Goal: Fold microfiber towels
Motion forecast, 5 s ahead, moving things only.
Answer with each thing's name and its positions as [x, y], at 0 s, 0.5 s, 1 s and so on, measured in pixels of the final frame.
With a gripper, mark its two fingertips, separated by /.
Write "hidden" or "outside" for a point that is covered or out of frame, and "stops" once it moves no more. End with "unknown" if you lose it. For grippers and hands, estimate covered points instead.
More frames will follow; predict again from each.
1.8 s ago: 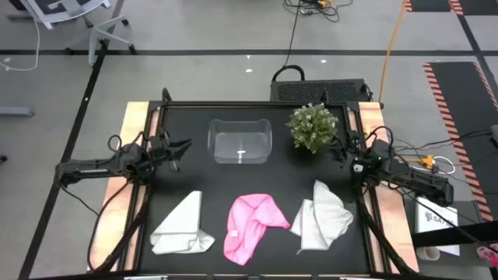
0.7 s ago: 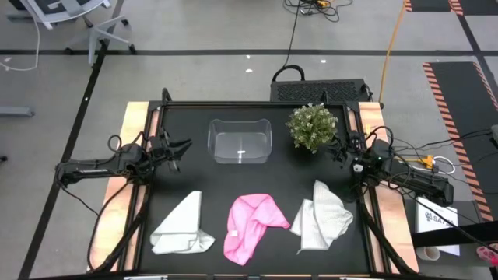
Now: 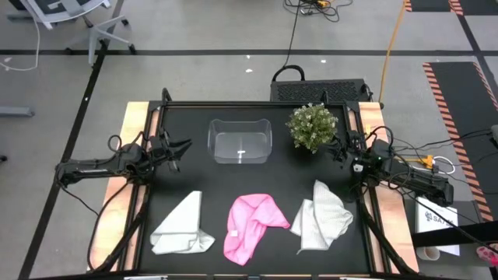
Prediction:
left gripper: [191, 144]/[191, 139] [191, 144]/[191, 139] [191, 144]/[191, 139] [191, 144]/[191, 139] [191, 144]/[191, 139] [191, 144]/[191, 139] [191, 143]/[191, 139] [190, 142]/[189, 138] [192, 142]/[192, 138] [198, 144]/[198, 140] [208, 155]/[208, 150]
right gripper: [324, 148]/[324, 143] [324, 148]/[324, 143] [324, 148]/[324, 143] [324, 148]/[324, 143] [324, 148]/[324, 143] [322, 148]/[322, 144] [322, 146]/[322, 142] [324, 142]/[324, 138] [315, 137]/[315, 133] [300, 135]/[300, 131] [284, 150]/[284, 146]

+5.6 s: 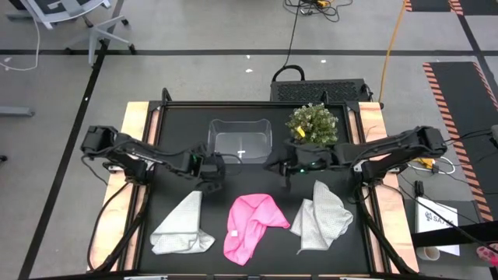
clear plastic bin: [240, 142] [241, 140] [243, 138] [243, 136] [243, 132] [243, 129] [243, 126] [244, 123] [248, 124] stops
left gripper: [220, 168]/[220, 162] [220, 166]/[220, 160] [220, 163]/[220, 158] [220, 160]/[219, 155] [220, 156]/[219, 151] [220, 152]/[219, 146] [220, 144]/[219, 139] [220, 137]/[219, 132] [223, 144]/[222, 139] [233, 159]/[232, 155] [237, 158]/[236, 154]
right gripper: [264, 168]/[264, 164] [259, 167]/[259, 163] [255, 166]/[255, 161] [253, 162]/[253, 157] [255, 155]/[255, 150] [256, 148]/[256, 143] [256, 144]/[256, 139] [256, 140]/[256, 135] stops

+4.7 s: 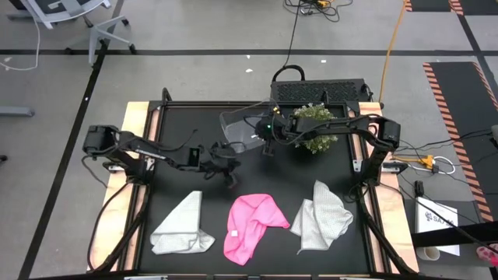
clear plastic bin: [251, 125] [251, 124] [254, 114] stops
white microfiber towel: [182, 229] [182, 229] [182, 229] [182, 229] [182, 229] [182, 229] [182, 229] [183, 229] [190, 224] [197, 218] [201, 205]
left gripper: [239, 165]/[238, 161] [235, 154]/[234, 149] [231, 142]/[231, 137] [215, 153]/[215, 147] [194, 185]/[198, 178] [193, 197]/[197, 192] [192, 209]/[196, 205] [193, 217]/[197, 213] [201, 206]/[204, 203] [208, 195]/[210, 192] [210, 180]/[211, 177]
right gripper: [257, 136]/[257, 131] [256, 138]/[256, 133] [262, 138]/[262, 133] [270, 143]/[270, 138] [271, 145]/[271, 139] [271, 145]/[271, 139] [271, 145]/[271, 139] [271, 145]/[271, 139] [270, 145]/[270, 139] [269, 150]/[269, 144] [265, 174]/[264, 169]

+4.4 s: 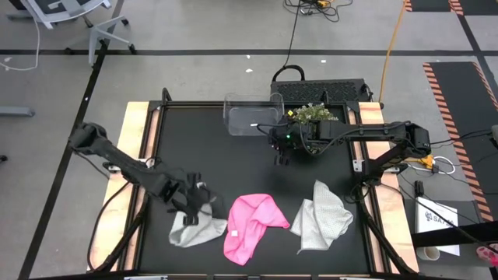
white microfiber towel: [196, 221] [200, 207] [204, 194] [207, 186] [209, 186] [226, 185] [233, 184] stops
pink microfiber towel: [251, 225] [251, 225] [251, 225] [261, 222] [276, 216] [276, 216] [287, 218] [300, 205] [303, 202] stops
white microfiber towel: [321, 219] [321, 219] [321, 219] [322, 219] [324, 219] [324, 219] [326, 219] [335, 215] stops
left gripper: [208, 198]/[209, 195] [209, 183]/[211, 180] [211, 168]/[212, 165] [212, 159]/[212, 156] [216, 159]/[216, 156] [229, 162]/[229, 159] [234, 163]/[234, 160] [234, 163]/[234, 160] [235, 161]/[235, 159] [237, 159]/[237, 157] [239, 159]/[239, 156]
right gripper: [270, 145]/[270, 139] [266, 169]/[265, 164] [261, 194]/[260, 189] [268, 211]/[266, 206] [283, 206]/[282, 201] [262, 204]/[261, 200] [275, 211]/[273, 207] [270, 195]/[270, 192] [250, 181]/[250, 175] [237, 174]/[239, 164] [231, 170]/[233, 158]

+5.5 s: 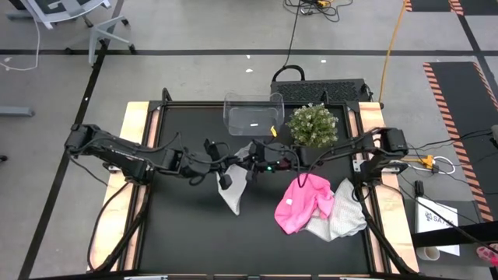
white microfiber towel: [236, 177] [242, 177] [247, 175] [245, 161] [244, 170] [245, 214] [236, 219] [239, 213] [243, 239] [235, 238] [235, 231]
left gripper: [239, 159]/[239, 156] [238, 159]/[238, 156] [230, 155]/[230, 152] [207, 142]/[206, 140] [196, 156]/[195, 153] [194, 198]/[194, 196] [188, 207]/[189, 204] [190, 204]/[190, 201] [187, 224]/[188, 221] [181, 212]/[182, 208] [187, 206]/[189, 200]
right gripper: [236, 165]/[236, 162] [253, 166]/[253, 164] [265, 169]/[265, 166] [276, 162]/[276, 159] [282, 173]/[282, 171] [283, 207]/[282, 204] [276, 214]/[275, 212] [281, 215]/[280, 213] [288, 230]/[287, 227] [279, 214]/[278, 211] [277, 196]/[277, 192]

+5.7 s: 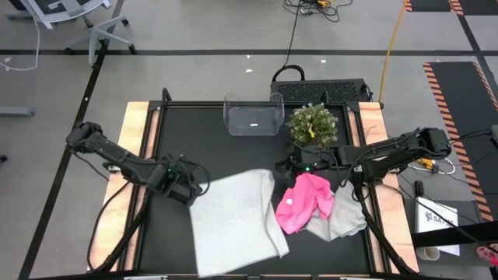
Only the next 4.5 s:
pink microfiber towel: [303, 202] [303, 202] [310, 204] [320, 208] stops
right gripper: [275, 170]/[275, 164] [281, 181]/[280, 174] [291, 191]/[290, 185] [297, 197]/[297, 192] [280, 194]/[280, 189] [269, 189]/[269, 184] [271, 185]/[270, 179] [273, 180]/[272, 175] stops

